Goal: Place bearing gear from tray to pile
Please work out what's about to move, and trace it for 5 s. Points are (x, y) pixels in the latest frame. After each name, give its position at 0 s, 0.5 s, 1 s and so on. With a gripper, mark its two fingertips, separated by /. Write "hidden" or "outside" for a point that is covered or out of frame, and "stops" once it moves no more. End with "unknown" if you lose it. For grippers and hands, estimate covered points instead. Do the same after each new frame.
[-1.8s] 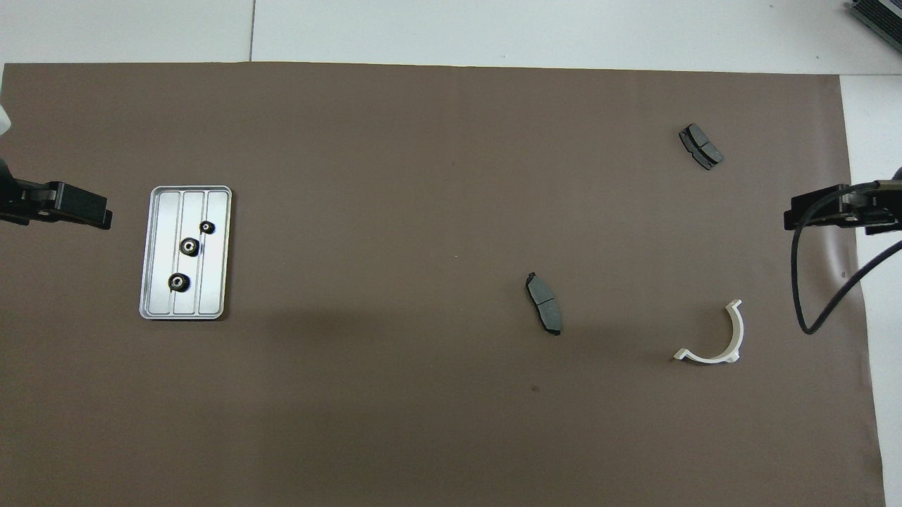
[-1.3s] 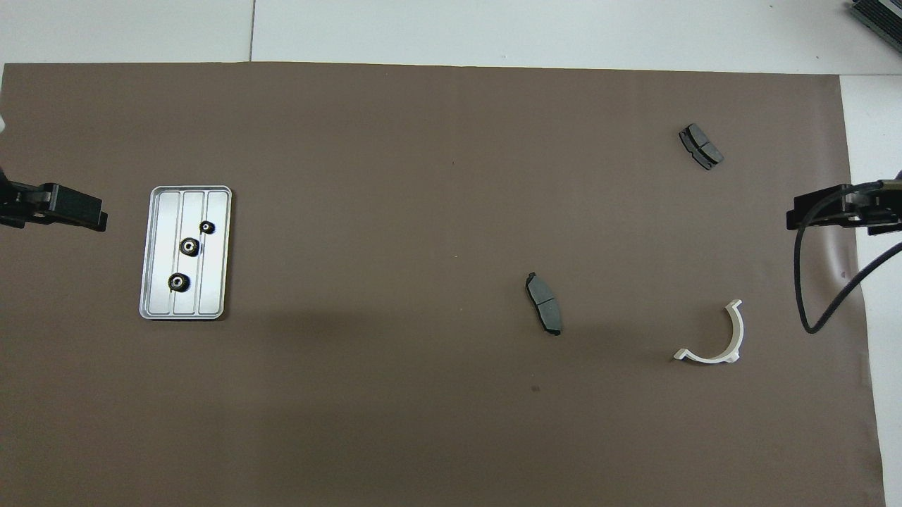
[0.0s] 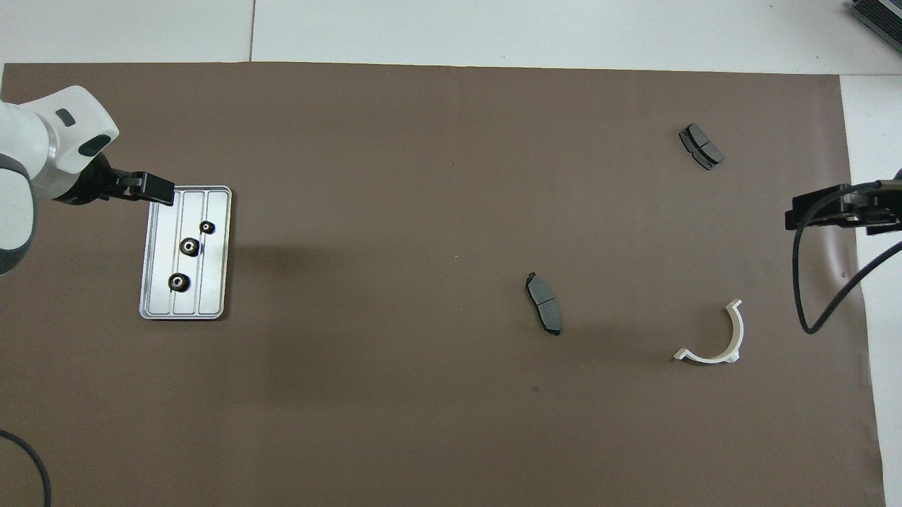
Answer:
small black bearing gear: (207, 227) (207, 227) (207, 227) (207, 227) (207, 227) (207, 226) (234, 220) (307, 228) (394, 255) (430, 263) (441, 258)
robot's left gripper: (166, 197)/(105, 192) (209, 193)/(157, 188) (216, 205)/(167, 201) (216, 217)/(182, 214) (214, 219)/(190, 218) (209, 219)/(197, 218) (210, 205)/(197, 204) (323, 218)/(311, 219) (395, 241)/(383, 243) (431, 242)/(395, 251) (330, 199)/(279, 207)

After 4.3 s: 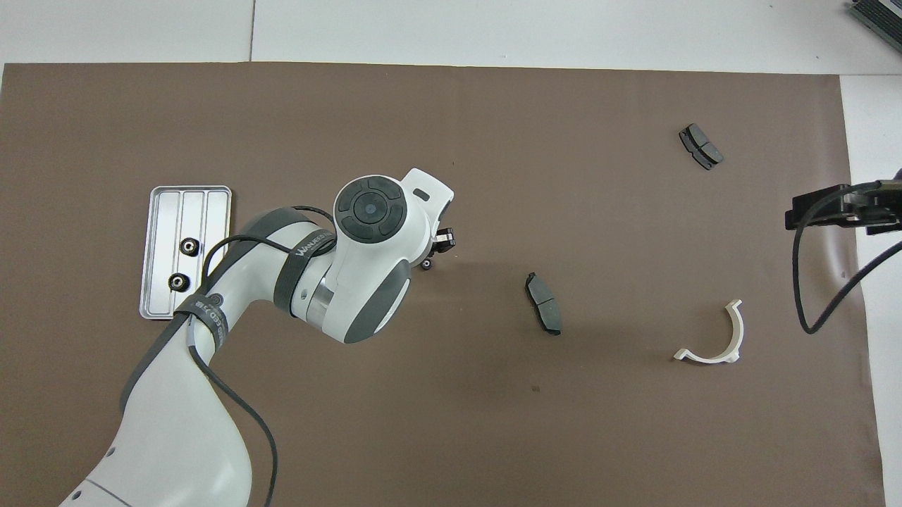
small black bearing gear: (426, 265) (437, 260) (448, 255) (448, 255) (448, 255) hidden hidden hidden hidden hidden hidden
black bearing gear with silver centre: (189, 246) (189, 246) (189, 246) (189, 246) (189, 246) (189, 246) (196, 242) (214, 230) (291, 238) (321, 242) (349, 248)
robot's left gripper: (426, 248)/(404, 253) (381, 210)/(330, 221) (266, 202)/(215, 201) (220, 228)/(172, 216) (212, 244)/(169, 233) (202, 245)/(174, 239) (196, 243)/(179, 240) (213, 223)/(195, 221) (307, 230)/(288, 232) (328, 234)/(310, 238) (357, 239)/(338, 243)
robot's right gripper: (871, 224)/(793, 220) (871, 224)/(793, 220) (859, 223)/(782, 220) (680, 205)/(613, 206) (516, 230)/(461, 231) (482, 249)/(433, 251) (474, 249)/(441, 251) (472, 251)/(443, 252) (467, 256)/(442, 257) (459, 257)/(447, 257) (491, 235)/(479, 235)

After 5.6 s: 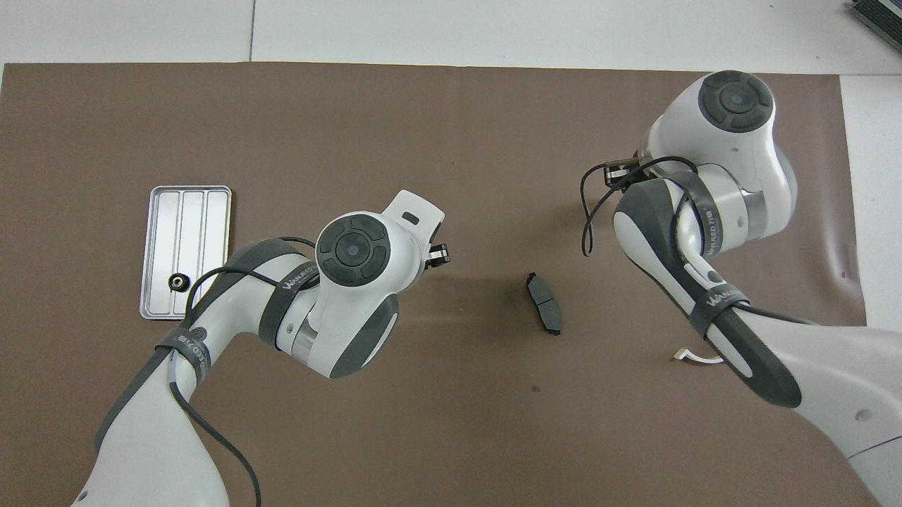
robot's left gripper: (420, 260)/(402, 265) (438, 241)/(407, 251) (402, 216)/(369, 231) (275, 209)/(239, 216) (226, 241)/(190, 241) (196, 259)/(159, 260) (197, 272)/(160, 274) (193, 278)/(157, 282) (196, 280)/(161, 284) (194, 282)/(167, 285) (190, 281)/(171, 284)
robot's right gripper: (637, 185)/(623, 186) (659, 179)/(647, 180) (644, 176)/(632, 175) (654, 171)/(610, 172) (565, 194)/(513, 194) (457, 256)/(407, 255) (454, 253)/(406, 254) (452, 256)/(407, 257) (446, 257)/(415, 258) (440, 257)/(421, 257) (449, 253)/(431, 253)

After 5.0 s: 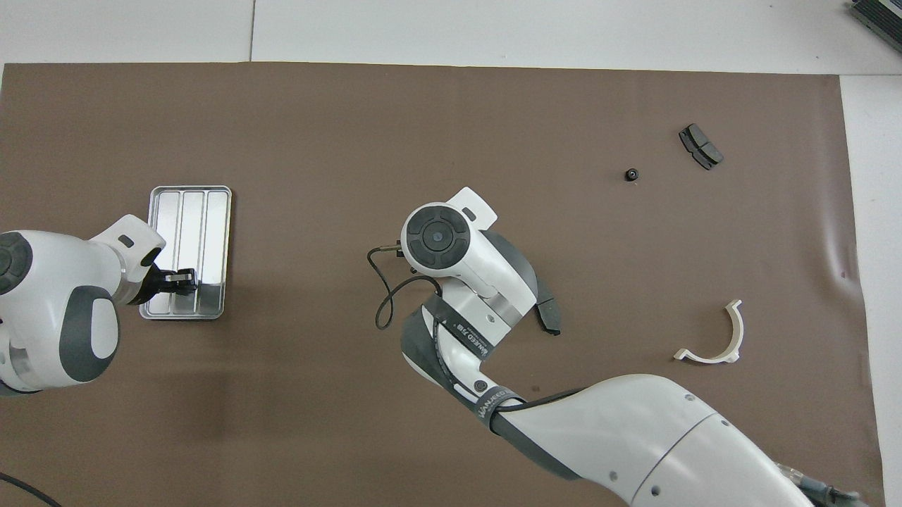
black bearing gear with silver centre: (179, 282) (179, 282) (262, 239) (382, 232) hidden hidden (457, 244) (457, 244) hidden hidden hidden
robot's left gripper: (190, 281)/(171, 284) (189, 271)/(170, 274) (266, 230)/(247, 237) (380, 238)/(361, 246) (445, 228)/(428, 237) (478, 225)/(448, 239) (434, 176)/(385, 201) (215, 156)/(149, 174) (111, 192)/(37, 212) (114, 203)/(40, 216) (115, 197)/(41, 206)
robot's right gripper: (450, 252)/(432, 252) (552, 209)/(532, 209) (675, 195)/(656, 199) (696, 203)/(678, 207) (702, 203)/(672, 209) (702, 184)/(651, 191) (626, 191)/(573, 194) (526, 223)/(475, 223) (484, 243)/(437, 245) (483, 242)/(445, 243) (479, 243)/(450, 244)

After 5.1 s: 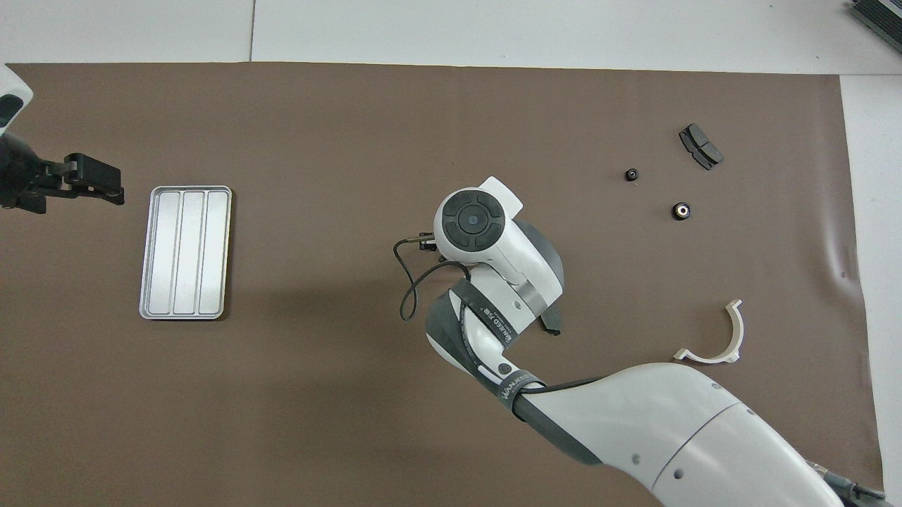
robot's right gripper: (479, 244)/(450, 245) (475, 245)/(452, 246) (475, 242)/(457, 243) (551, 210)/(532, 210) (661, 220)/(642, 224) (675, 246)/(658, 251) (684, 234)/(644, 243) (722, 199)/(665, 201) (812, 203)/(741, 198) outside/(827, 209) (900, 238)/(820, 230)

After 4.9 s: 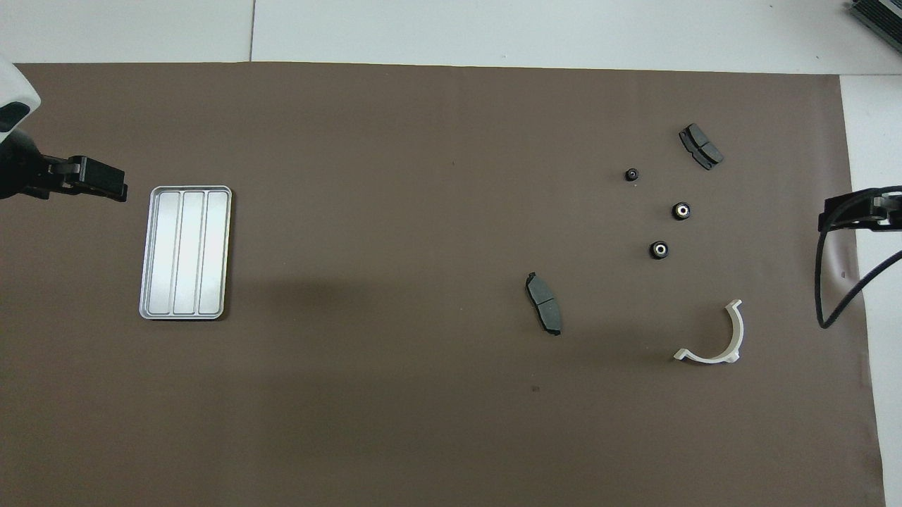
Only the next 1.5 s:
robot's right gripper: (901, 237)/(821, 229) (893, 252)/(813, 245) (884, 252)/(806, 244) (872, 251)/(794, 245)

